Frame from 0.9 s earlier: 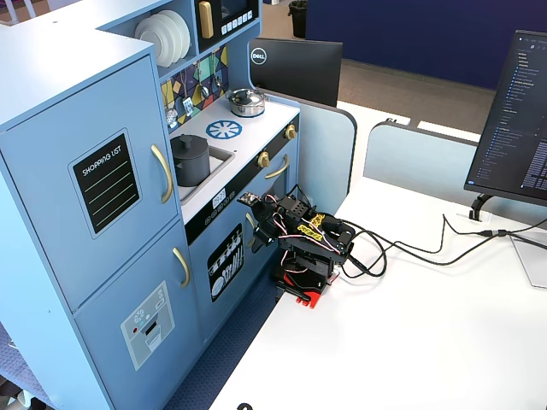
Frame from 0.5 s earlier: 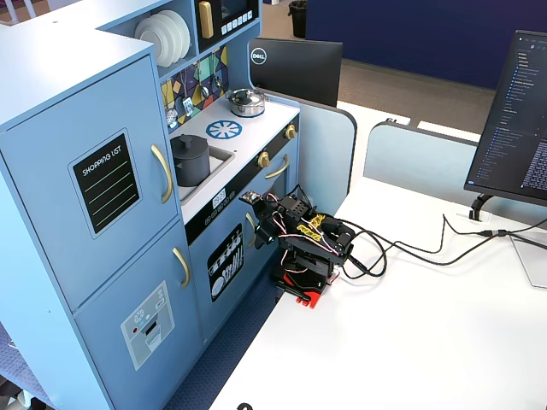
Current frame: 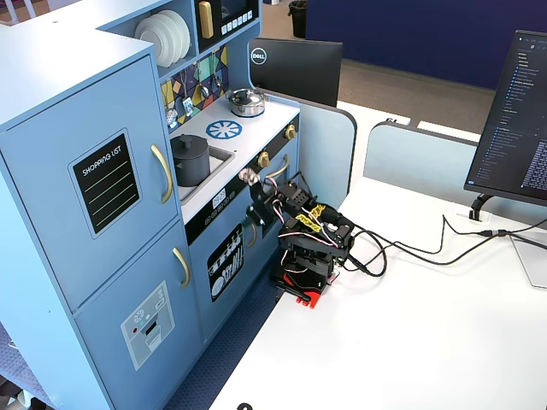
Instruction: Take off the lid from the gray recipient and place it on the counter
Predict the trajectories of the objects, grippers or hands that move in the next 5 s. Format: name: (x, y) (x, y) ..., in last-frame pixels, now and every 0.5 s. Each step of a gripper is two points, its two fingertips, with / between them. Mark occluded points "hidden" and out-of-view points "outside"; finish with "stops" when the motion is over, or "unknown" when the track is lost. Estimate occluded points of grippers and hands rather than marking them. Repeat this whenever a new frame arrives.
gray round lid: (187, 146) (187, 146) (187, 146) (187, 146) (187, 146) (187, 146) (187, 145) (190, 137) (213, 120) (240, 126) (244, 133)
black robot gripper: (244, 226)/(246, 224) (215, 162)/(221, 157) (202, 158)/(215, 147) (189, 154)/(208, 138) (183, 152)/(197, 137) (177, 150)/(186, 137) (176, 146)/(182, 137) (182, 136)/(186, 131) (206, 117)/(210, 114) (234, 121)/(238, 119) (238, 129)/(243, 126)

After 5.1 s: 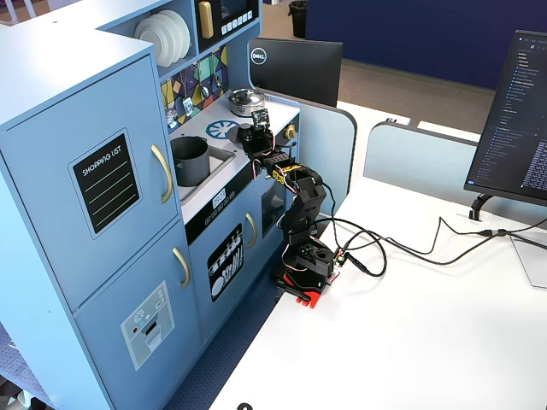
black robot gripper: (238, 130)/(243, 127) (232, 138)/(238, 134) (226, 139)/(239, 134) (220, 141)/(239, 134) (215, 143)/(239, 134) (220, 138)/(244, 131) (226, 127)/(253, 121) (232, 144)/(247, 141) (250, 230)/(254, 228) (255, 253)/(257, 251) (253, 253)/(256, 251)

